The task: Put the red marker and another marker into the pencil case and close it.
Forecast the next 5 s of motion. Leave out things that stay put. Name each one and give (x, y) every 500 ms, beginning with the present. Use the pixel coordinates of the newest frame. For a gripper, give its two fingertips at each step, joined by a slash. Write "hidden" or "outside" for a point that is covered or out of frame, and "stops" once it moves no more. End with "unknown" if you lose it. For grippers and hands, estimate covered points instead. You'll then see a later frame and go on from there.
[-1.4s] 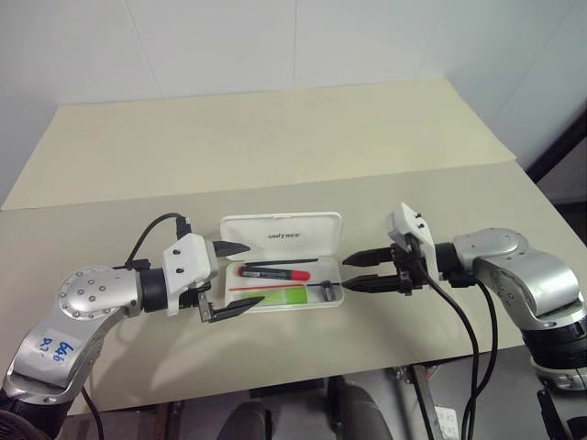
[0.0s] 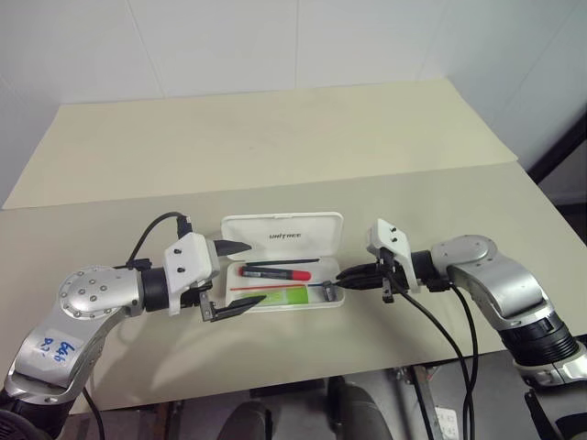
left gripper: (251, 247)/(266, 296) (251, 247)/(266, 296) (252, 247)/(267, 296) (252, 247)/(267, 296) (251, 248)/(266, 297) (249, 248)/(263, 297) (232, 240)/(248, 287) (210, 226)/(227, 272) (200, 201)/(207, 221) (201, 185)/(202, 188) (223, 190)/(224, 194)
right gripper: (336, 277)/(334, 284) (329, 280)/(324, 286) (320, 285)/(318, 289) (326, 282)/(325, 288) (323, 283)/(322, 289) (324, 280)/(324, 286) (336, 272)/(336, 278) (341, 264)/(341, 270) (337, 260)/(336, 270) (341, 241)/(339, 263) (351, 206)/(342, 238)

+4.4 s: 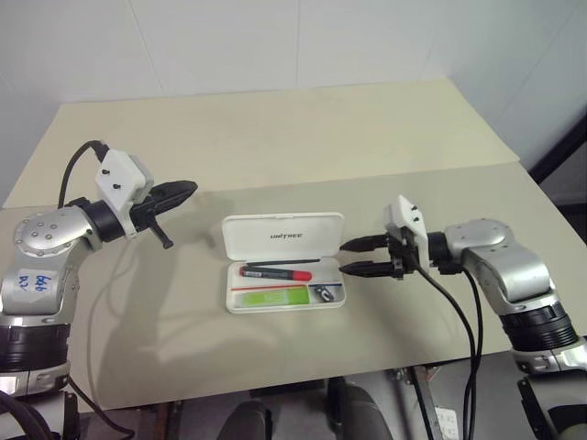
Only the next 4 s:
white pencil case: (284, 262) (284, 262) (284, 262) (284, 265) (285, 271) (285, 278) (285, 284) stops
left gripper: (196, 183)/(197, 187) (219, 189)/(220, 192) (241, 195)/(242, 198) (247, 215)/(247, 218) (259, 235)/(259, 238) (274, 255)/(274, 259) (288, 276)/(288, 280) (271, 262)/(271, 265) (249, 241)/(249, 245)
right gripper: (339, 247)/(338, 269) (349, 213)/(341, 243) (360, 179)/(344, 217) (358, 181)/(342, 219) (358, 183)/(342, 220) (358, 186)/(342, 222) (358, 188)/(341, 224) (355, 192)/(339, 228) (351, 196)/(336, 233)

